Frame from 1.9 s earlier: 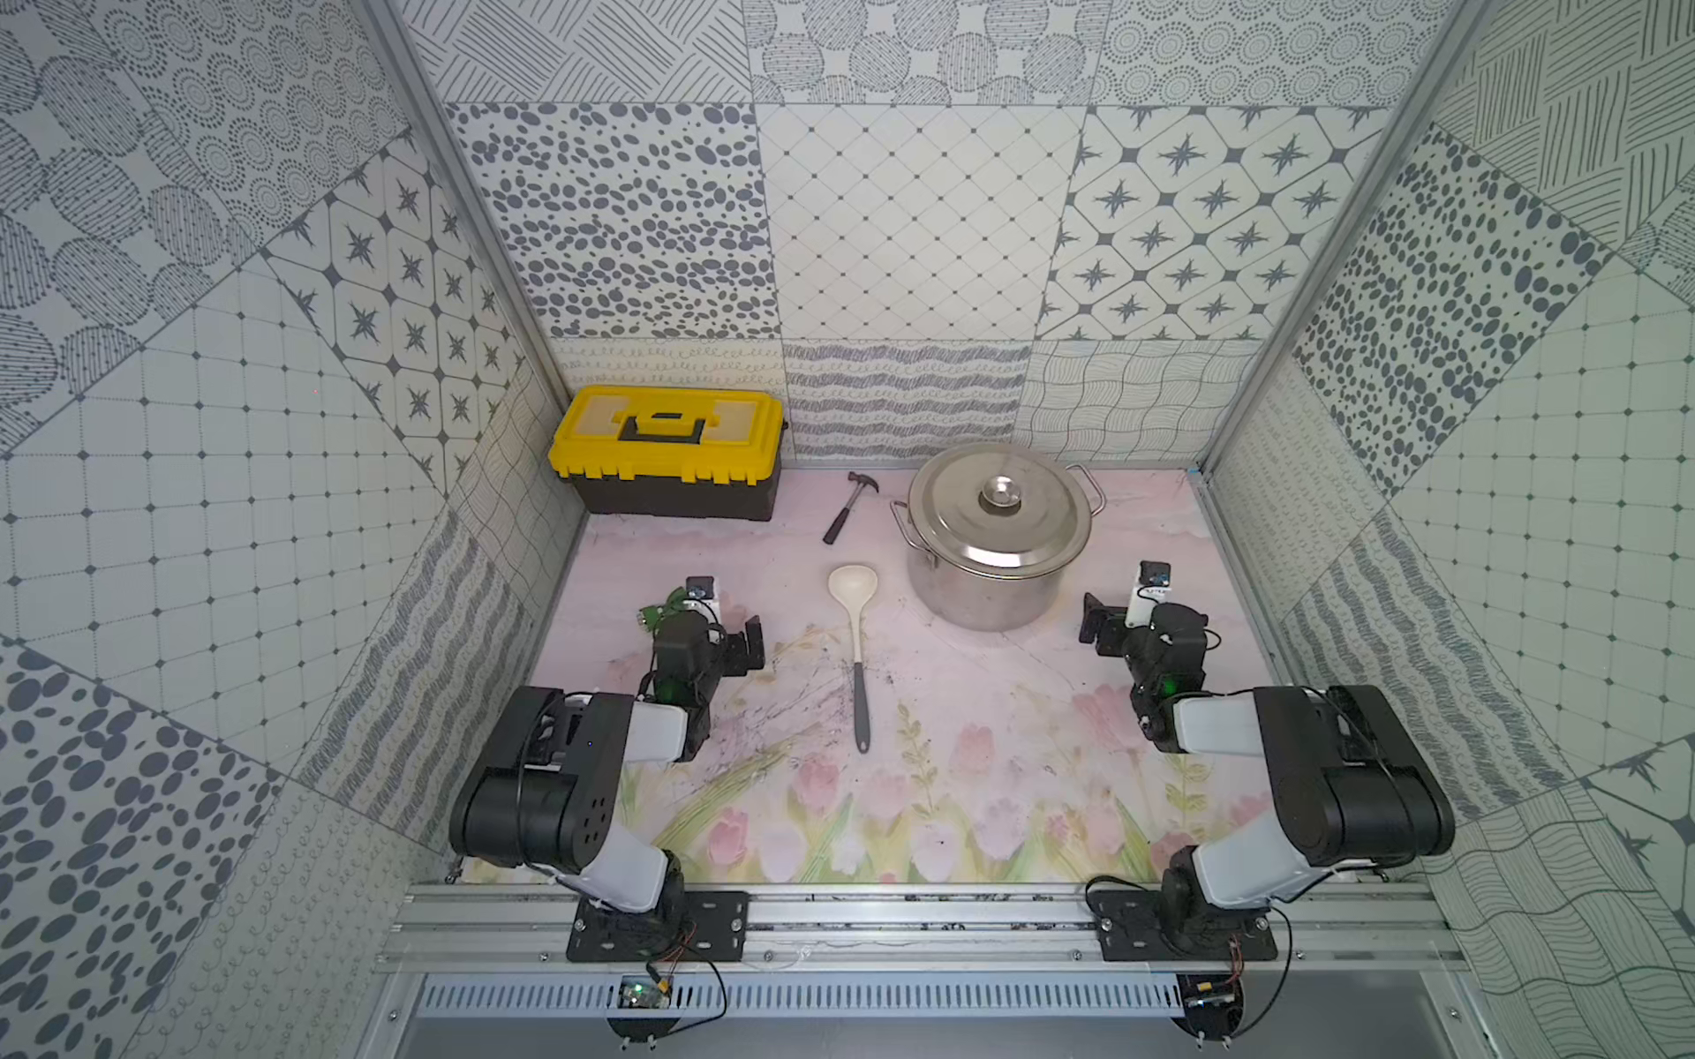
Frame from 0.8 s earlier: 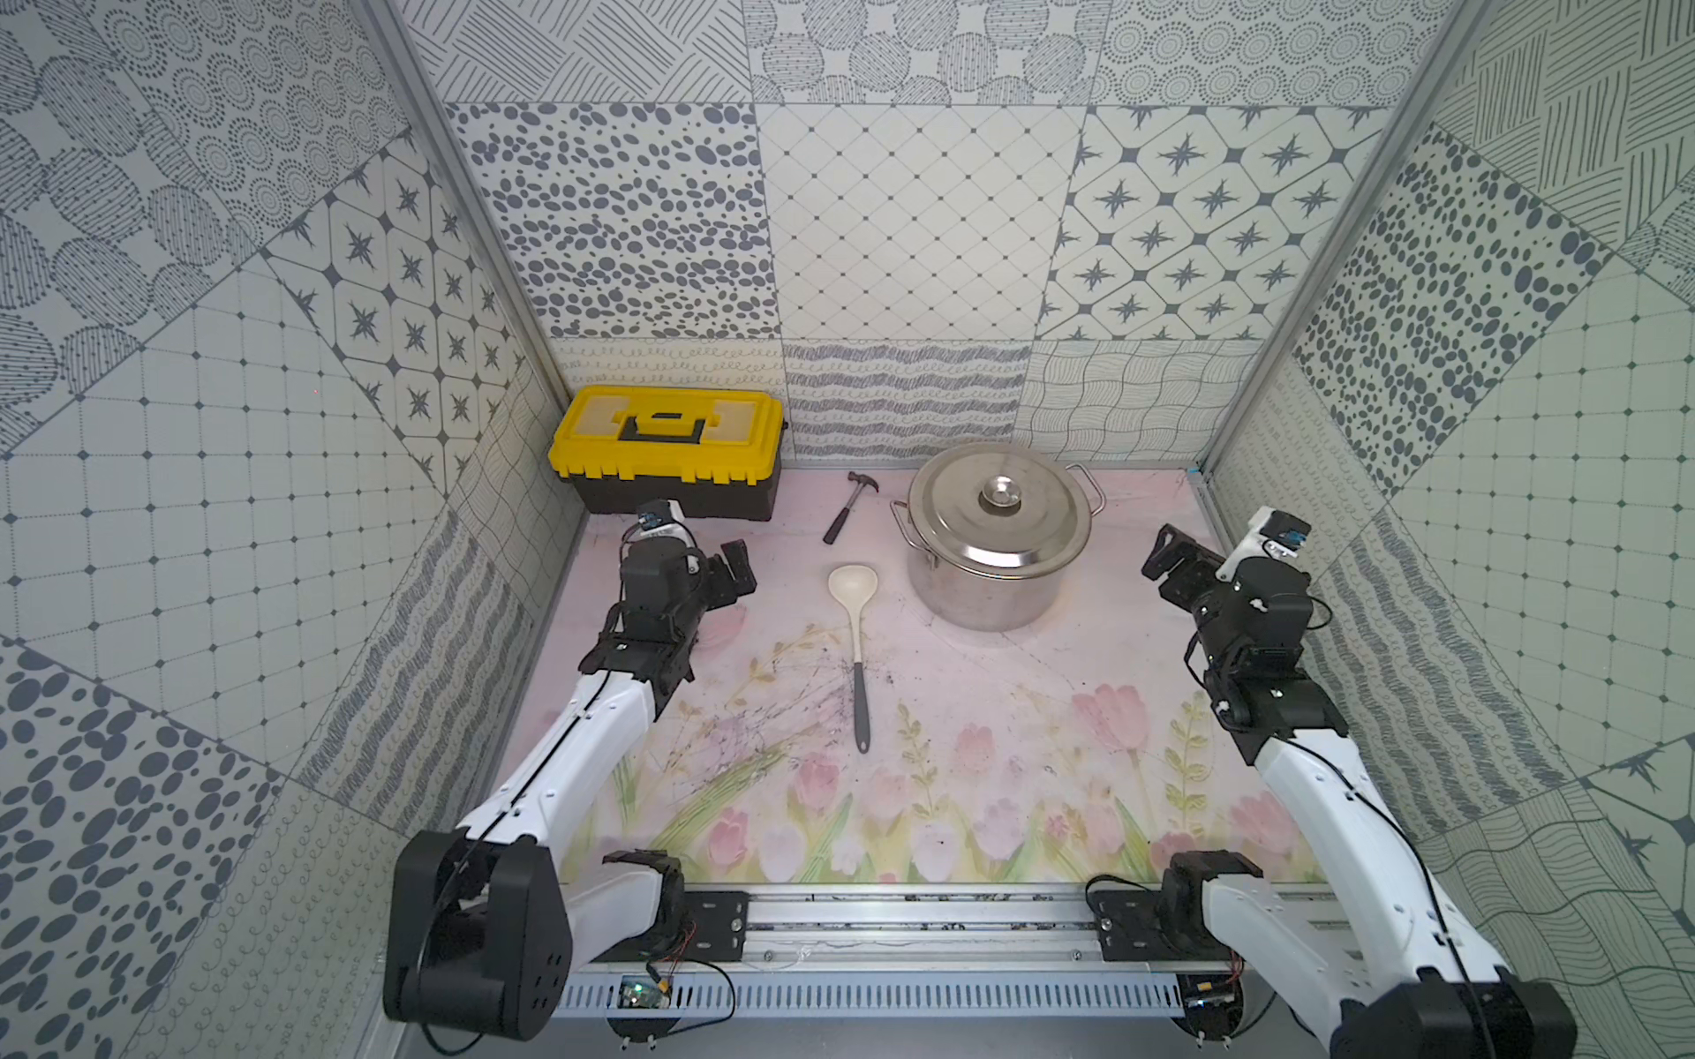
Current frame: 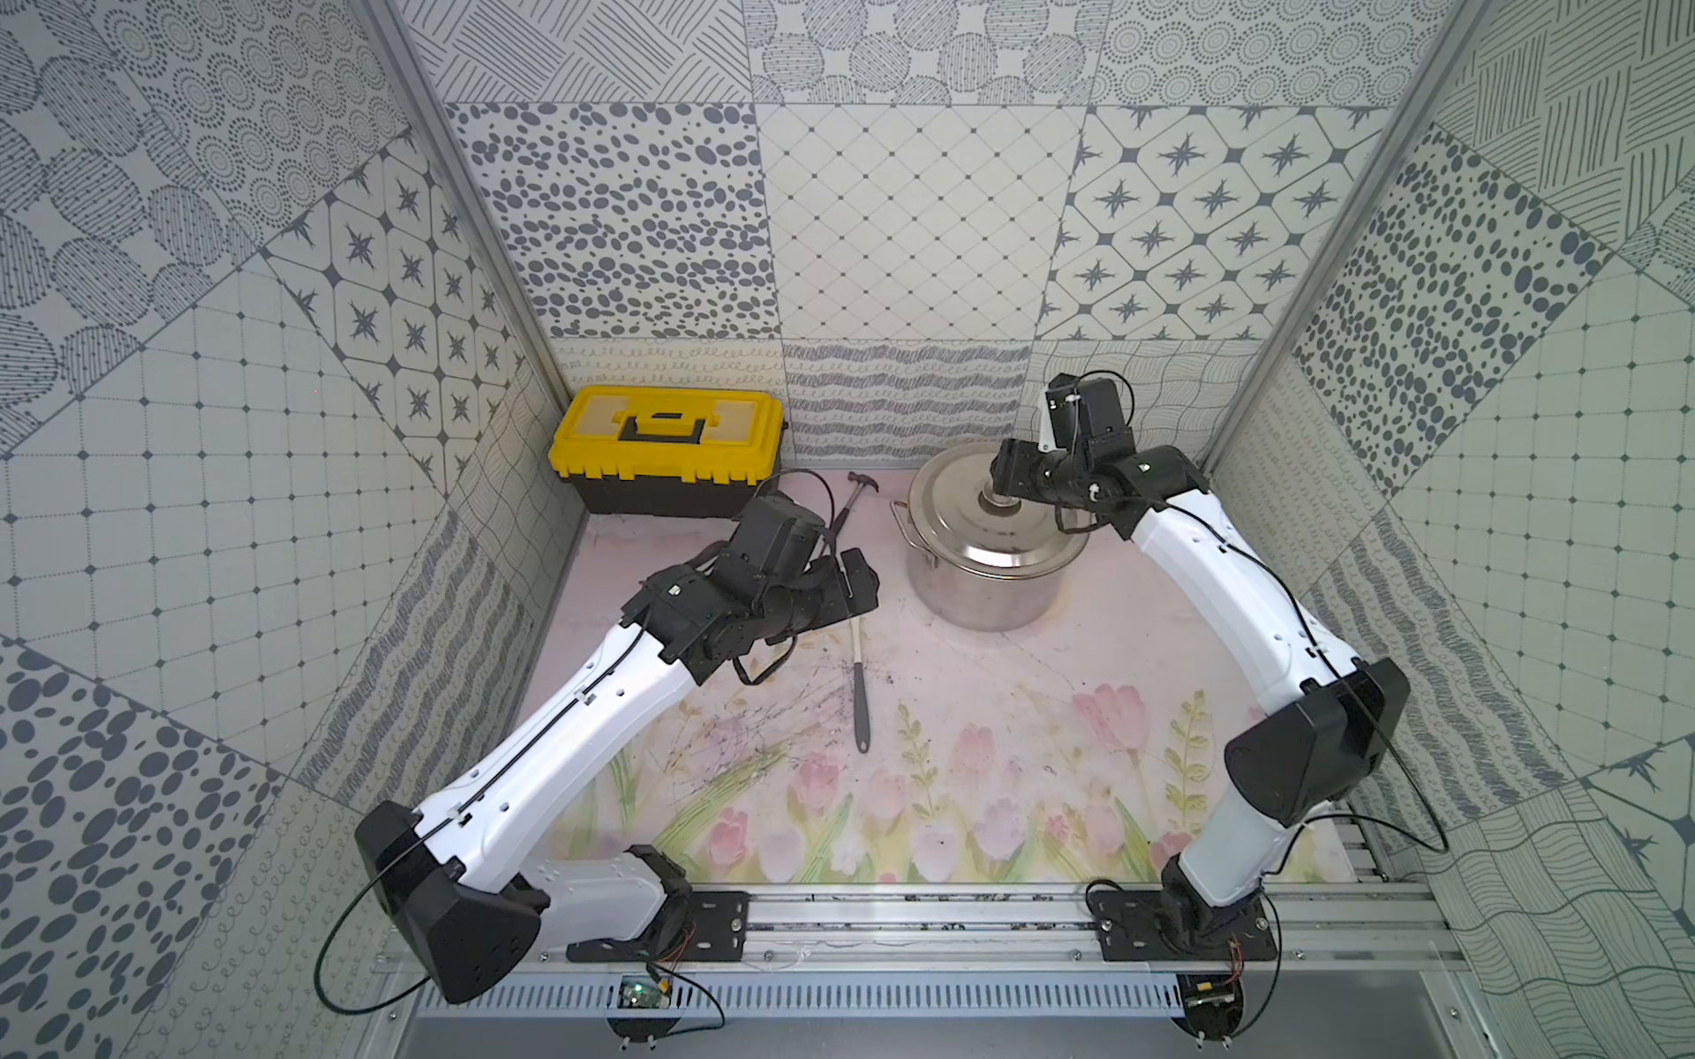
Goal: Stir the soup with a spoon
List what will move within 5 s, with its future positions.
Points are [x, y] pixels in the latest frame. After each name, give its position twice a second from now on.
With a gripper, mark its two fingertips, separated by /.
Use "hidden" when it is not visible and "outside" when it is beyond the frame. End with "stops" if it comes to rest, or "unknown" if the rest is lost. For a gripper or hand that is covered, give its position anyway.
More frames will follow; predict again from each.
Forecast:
steel pot lid: [999, 506] [999, 506] [999, 506] [999, 506] [1007, 498] [1017, 643] [1018, 757] [991, 762] [991, 744] stops
robot's left gripper: [812, 595]/[876, 572] [811, 606]/[877, 581] [809, 604]/[874, 579] [805, 603]/[870, 576] [809, 603]/[873, 576] [815, 582]/[877, 553] [800, 589]/[861, 556] [780, 625]/[838, 588] [796, 636]/[852, 602] [824, 647]/[864, 631] [863, 639]/[876, 637]
robot's right gripper: [994, 466]/[1040, 475] [984, 484]/[1030, 489] [978, 490]/[1024, 493] [981, 491]/[1020, 493] [985, 474]/[1026, 474] [1012, 616]/[1057, 609] [1001, 771]/[1043, 755] [969, 748]/[1010, 739] [970, 735]/[1009, 729] [958, 738]/[1019, 729] [966, 713]/[1029, 704]

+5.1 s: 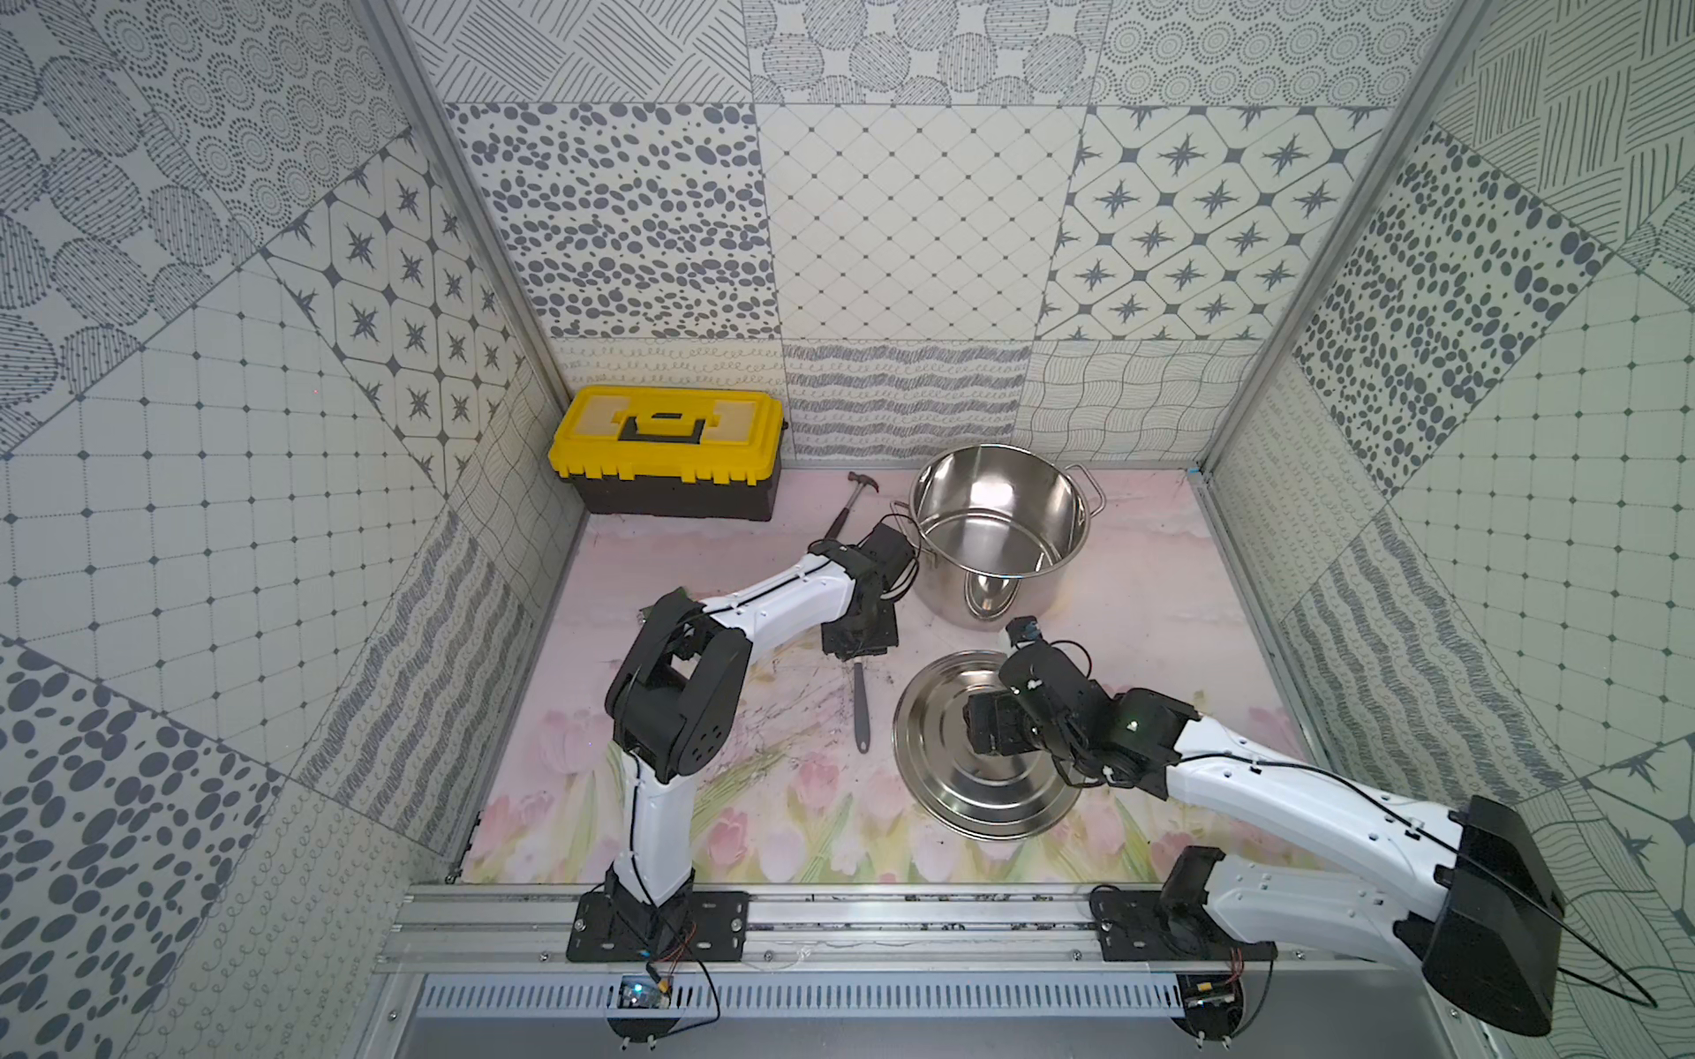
cream spoon with grey handle: [855, 649] [855, 649] [845, 659] [845, 624] [845, 563] stops
robot's left gripper: [862, 643]/[875, 641] [853, 656]/[866, 655] [849, 661]/[854, 660] [846, 616]/[852, 613] [852, 553]/[856, 548] stops
robot's right gripper: [966, 712]/[1029, 703] [973, 716]/[1038, 707] [962, 685]/[1028, 674] [932, 617]/[984, 609] [917, 578]/[950, 574] [899, 598]/[927, 594] [896, 601]/[917, 598] [902, 596]/[917, 594] [908, 595]/[915, 595] [900, 598]/[917, 597] [903, 589]/[930, 587]

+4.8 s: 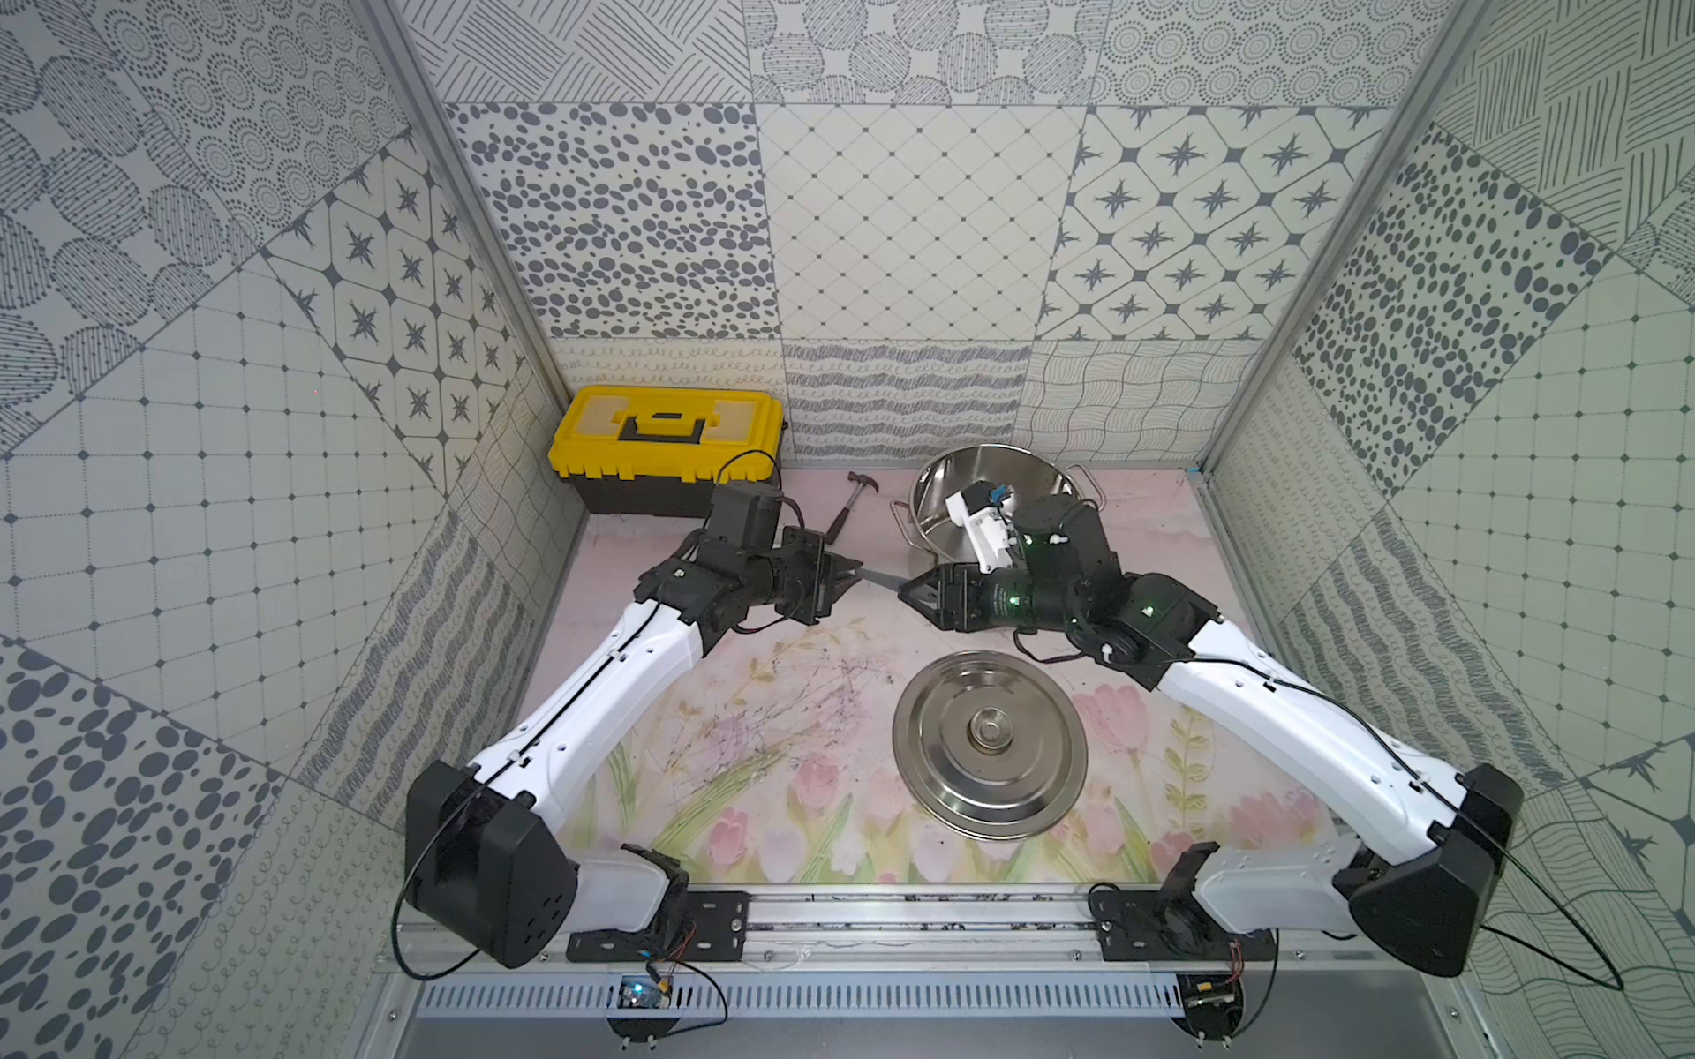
cream spoon with grey handle: [837, 567] [840, 567] [840, 572] [838, 576] [836, 577] [843, 567] [913, 476] [1020, 479] [1022, 551] [1007, 530] [1015, 515]
robot's left gripper: [858, 565]/[859, 559] [859, 563]/[859, 556] [859, 566]/[859, 560] [858, 568]/[858, 562] [857, 569]/[857, 563] [855, 572]/[855, 562] [839, 495]/[847, 419] [814, 503]/[846, 438] [834, 509]/[892, 471] [848, 501]/[912, 477] [849, 499]/[913, 475]
robot's right gripper: [898, 594]/[924, 592] [909, 584]/[930, 583] [903, 588]/[920, 588] [901, 589]/[917, 588] [901, 592]/[914, 592] [903, 594]/[911, 594] [980, 482]/[990, 480] [1043, 478]/[1055, 473] [1027, 542]/[1038, 537] [996, 531]/[1006, 527] [1028, 499]/[1038, 495]

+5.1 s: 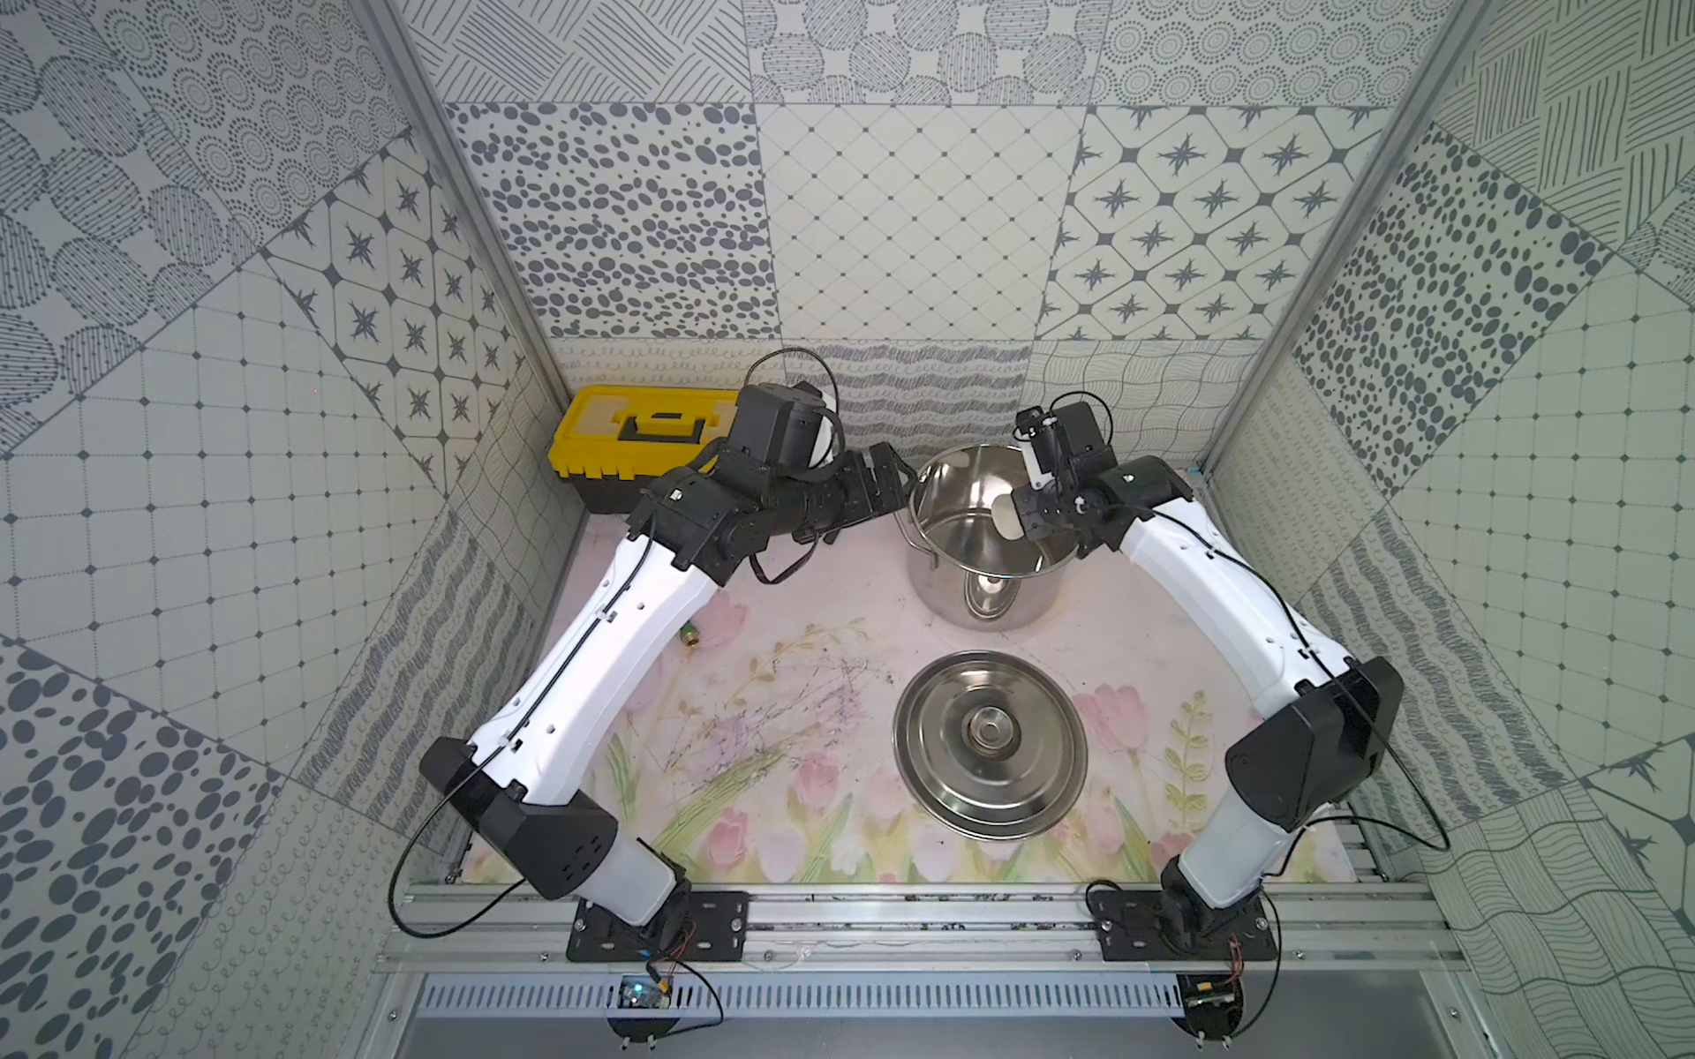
cream spoon with grey handle: [1022, 514] [1020, 553] [983, 540] [1012, 508] [1038, 548] [999, 553] [983, 514] [1034, 525] [1020, 546] [995, 527] [1031, 527]
robot's left gripper: [851, 497]/[915, 473] [865, 494]/[928, 472] [870, 503]/[934, 481] [885, 495]/[947, 472] [900, 491]/[962, 468] [906, 492]/[968, 471] [903, 502]/[965, 482] [905, 497]/[967, 476] [908, 475]/[972, 459] [898, 486]/[963, 470] [895, 498]/[959, 480]
robot's right gripper: [1036, 504]/[1047, 501] [1042, 537]/[1053, 534] [997, 521]/[1007, 518] [1029, 497]/[1039, 495] [1055, 531]/[1065, 529] [1014, 540]/[1024, 538] [1002, 498]/[1013, 496] [1055, 512]/[1066, 510] [1035, 538]/[1046, 537] [1009, 507]/[1020, 506] [1057, 507]/[1068, 506]

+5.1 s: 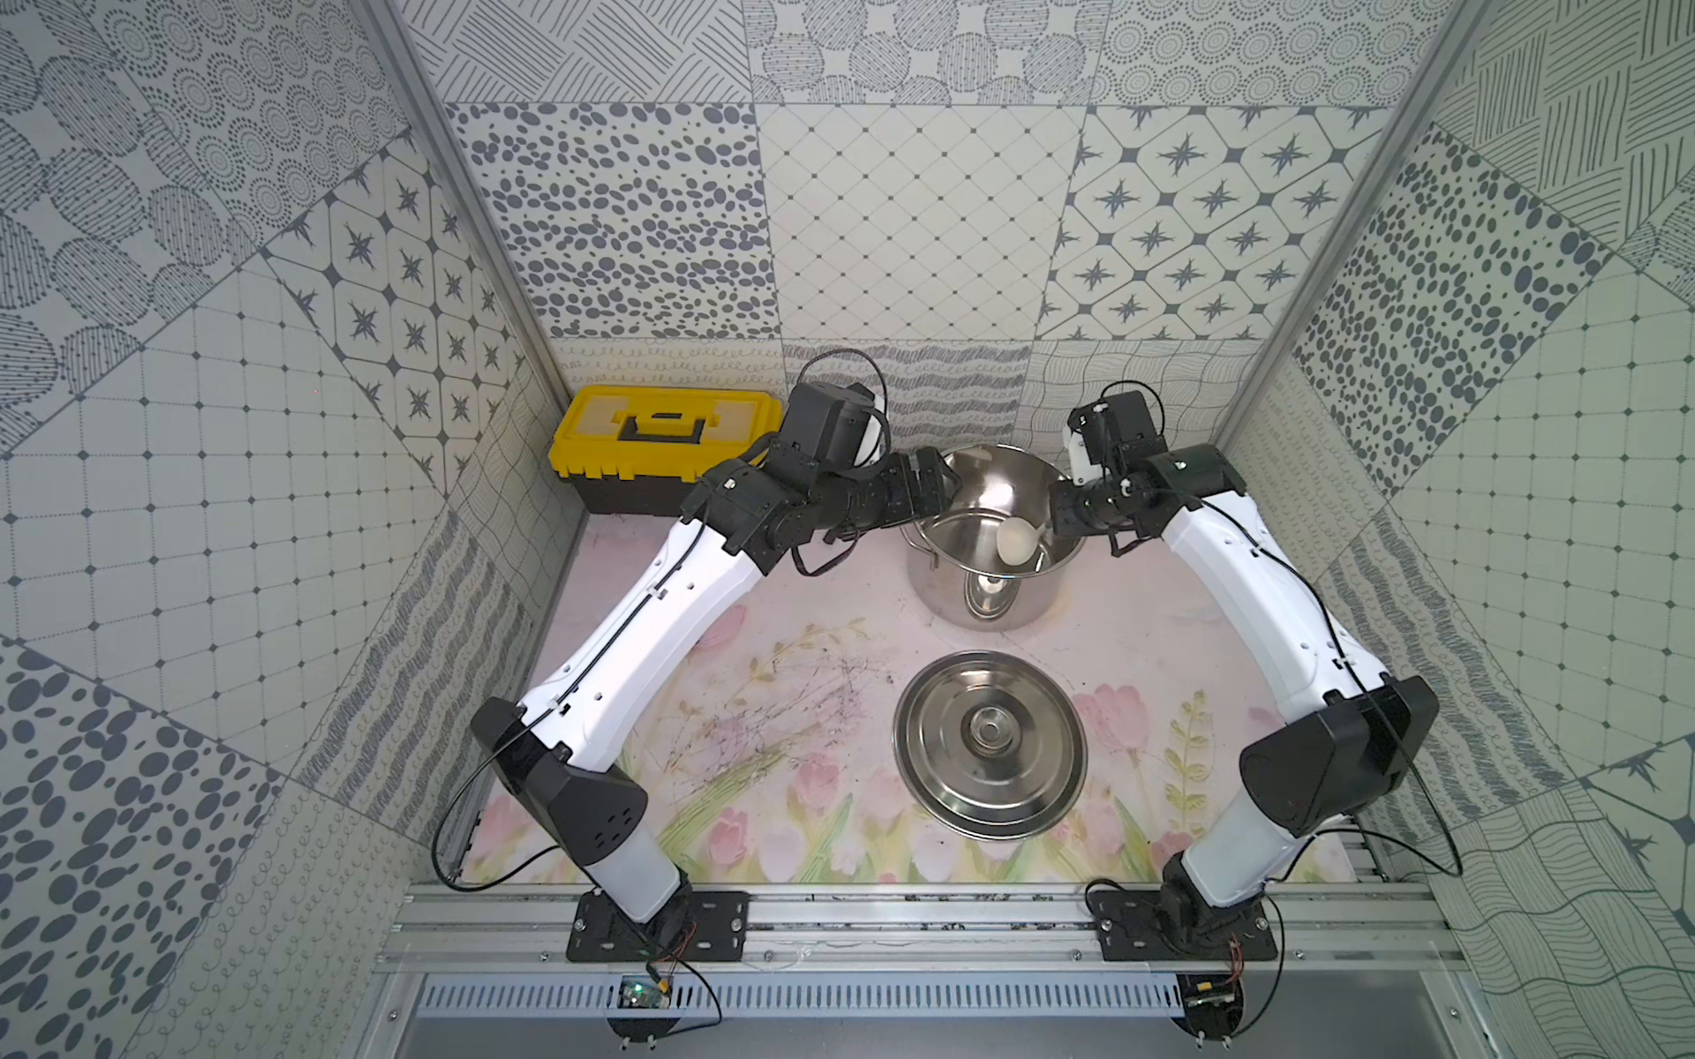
cream spoon with grey handle: [1038, 527] [1012, 552] [985, 522] [1019, 512] [1013, 542] [985, 531] [1026, 525] [1029, 548] [998, 534] [1014, 532] [1044, 535]
robot's left gripper: [896, 498]/[960, 479] [894, 504]/[958, 488] [878, 530]/[941, 519] [861, 524]/[921, 511] [867, 497]/[923, 485] [874, 491]/[928, 479] [916, 505]/[974, 514] stops
robot's right gripper: [1063, 515]/[1073, 514] [1030, 543]/[1040, 542] [1001, 504]/[1012, 504] [1048, 499]/[1059, 499] [1053, 537]/[1063, 537] [1006, 518]/[1016, 517] [1049, 504]/[1059, 504] [1064, 539]/[1075, 539] [1019, 532]/[1029, 533] [1044, 498]/[1054, 499] [1079, 524]/[1089, 525]

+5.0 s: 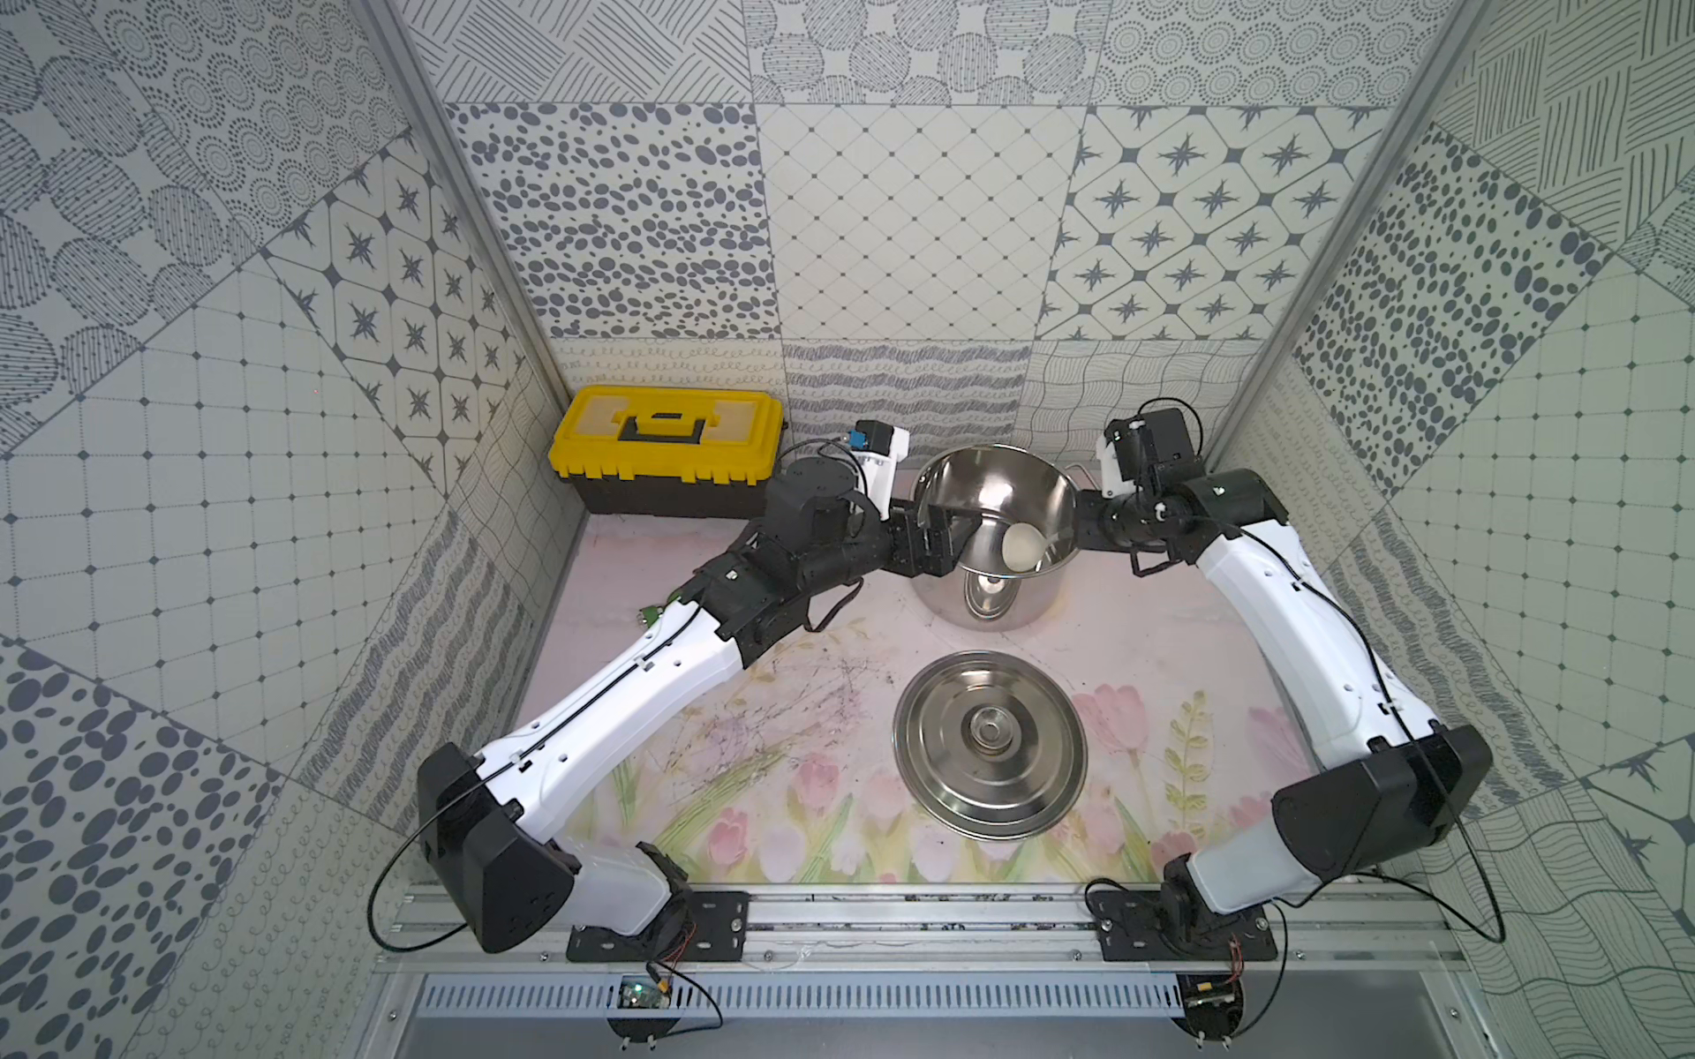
cream spoon with grey handle: [1046, 535] [1006, 533] [1016, 514] [1033, 530] [1001, 537] [1005, 506] [1035, 518] [1017, 544] [987, 513] [1030, 518] [1020, 548]
robot's right gripper: [1079, 527]/[1090, 527] [1023, 532]/[1034, 533] [1036, 491]/[1046, 491] [1068, 517]/[1079, 517] [1022, 535]/[1033, 535] [1011, 488]/[1022, 488] [1066, 500]/[1077, 500] [1049, 536]/[1059, 536] [1012, 496]/[1022, 496] [1056, 502]/[1066, 503] [1046, 542]/[1056, 542]

